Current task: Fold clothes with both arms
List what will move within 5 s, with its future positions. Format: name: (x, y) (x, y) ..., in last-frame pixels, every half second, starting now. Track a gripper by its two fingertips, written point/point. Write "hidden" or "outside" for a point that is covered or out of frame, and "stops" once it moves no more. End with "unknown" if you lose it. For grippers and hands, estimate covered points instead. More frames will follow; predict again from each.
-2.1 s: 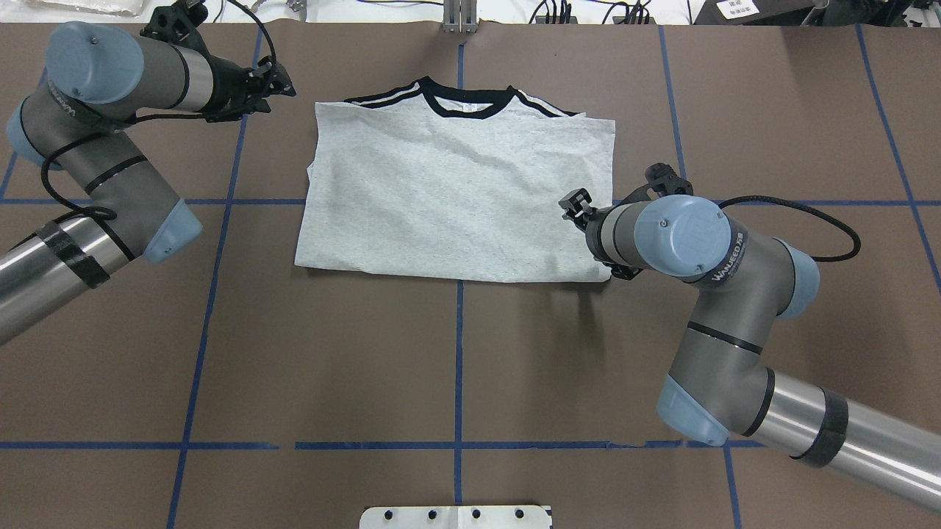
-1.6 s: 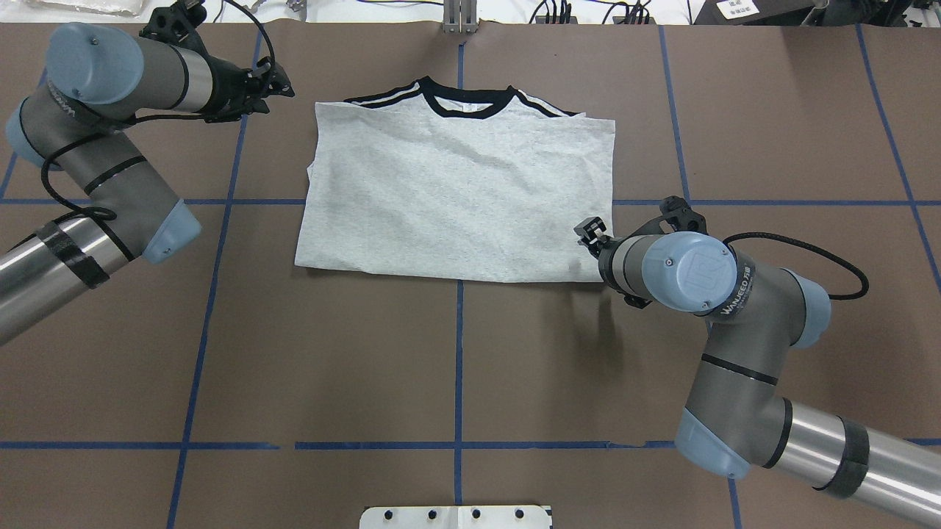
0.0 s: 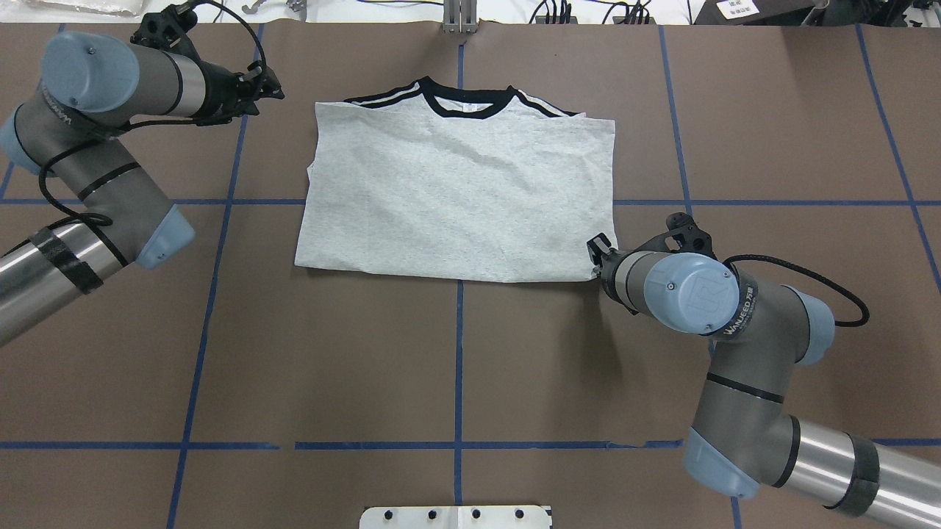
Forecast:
grey T-shirt with black trim: (457, 187) (461, 197) (497, 285) (522, 365) (525, 375) (525, 375) (525, 375) (526, 374) (522, 367) (495, 334) (469, 293)
robot's left gripper: (258, 109)/(281, 94) (262, 108)/(285, 93) (295, 117)/(320, 99) (318, 191)/(354, 162) (325, 286)/(365, 256) (318, 338)/(358, 310) (321, 363)/(358, 337) (327, 362)/(352, 346) (335, 338)/(336, 337) (341, 227)/(342, 227) (364, 146)/(365, 146)
robot's right gripper: (599, 268)/(601, 272) (602, 282)/(603, 283) (596, 421)/(598, 423) outside (595, 482)/outside (579, 351)/(625, 402) (576, 327)/(622, 377) (562, 322)/(607, 372) (549, 318)/(595, 369) (545, 317)/(591, 368) (545, 310)/(590, 361)

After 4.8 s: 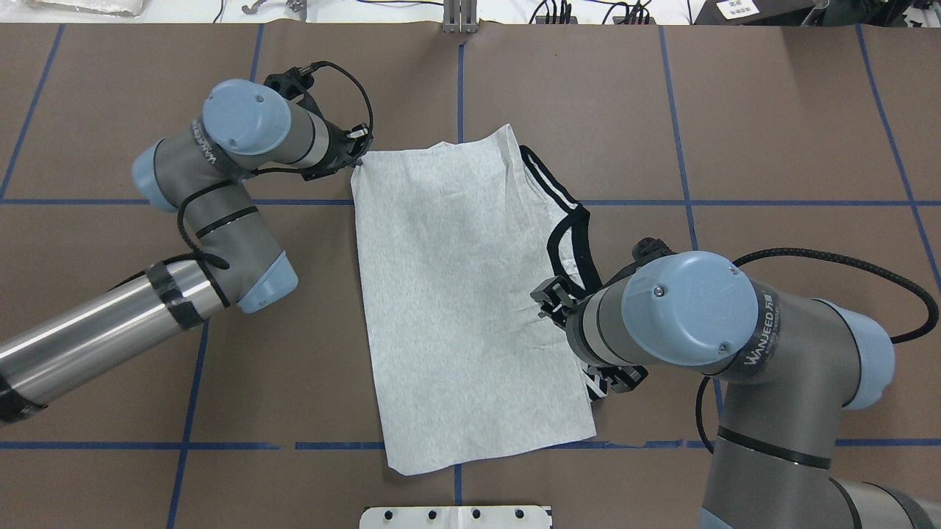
grey T-shirt with black trim: (470, 298) (467, 280) stops
robot's left gripper: (356, 163)/(357, 163) (368, 129)/(376, 124) (341, 140)/(375, 115) (323, 152)/(364, 122) (321, 153)/(363, 124) (320, 154)/(362, 125) (315, 158)/(356, 130) (310, 163)/(351, 134) (330, 253)/(370, 220) (343, 366)/(383, 333) (346, 413)/(385, 383)
robot's right gripper: (546, 314)/(591, 365) (544, 304)/(589, 355) (540, 313)/(584, 360) (528, 335)/(569, 379) (529, 356)/(568, 400) (537, 371)/(574, 412) (545, 380)/(565, 404) (551, 390)/(553, 391) stops

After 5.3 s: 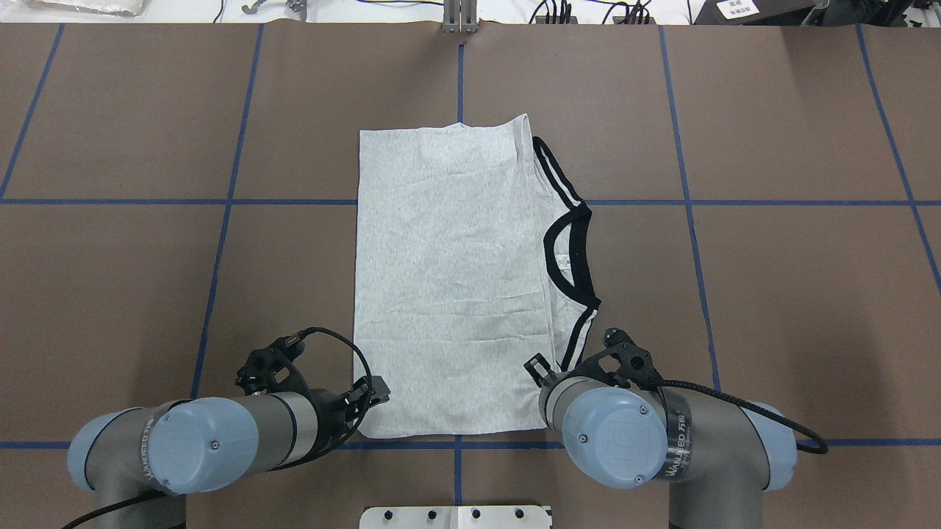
grey T-shirt with black trim: (466, 278) (466, 278) (466, 278) (468, 285) (471, 283) (473, 262) (472, 236) (471, 222) (468, 204) stops
robot's left gripper: (348, 422)/(385, 394) (350, 427)/(382, 403) (362, 419)/(372, 411) (376, 414)/(377, 413) (379, 409)/(381, 408) (372, 296)/(374, 295) (361, 213)/(363, 212) (368, 174)/(370, 173) (337, 131)/(354, 119) (304, 109)/(341, 88) (213, 106)/(256, 99)
robot's right gripper: (550, 389)/(552, 391) (548, 389)/(550, 391) (547, 389)/(549, 391) (550, 389)/(552, 391) (564, 397)/(565, 399) (559, 301)/(561, 303) (551, 217)/(552, 218) (538, 176)/(539, 177) (544, 105)/(565, 120) (588, 59)/(636, 82) (695, 83)/(750, 95)

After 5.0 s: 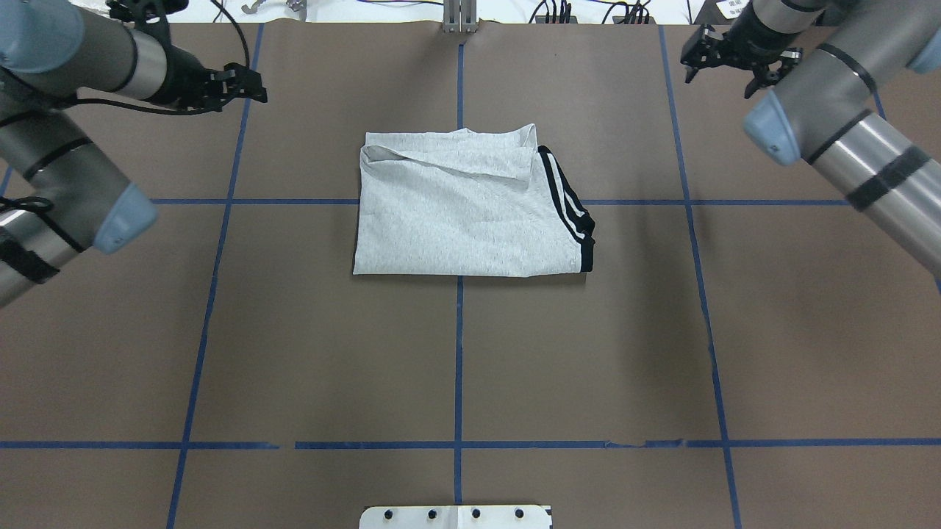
robot's left gripper: (218, 106)/(260, 98) (45, 94)/(89, 106) outside outside outside outside outside outside stops
robot's right gripper: (691, 81)/(746, 94) (841, 115)/(901, 113) (938, 143)/outside outside outside outside stops

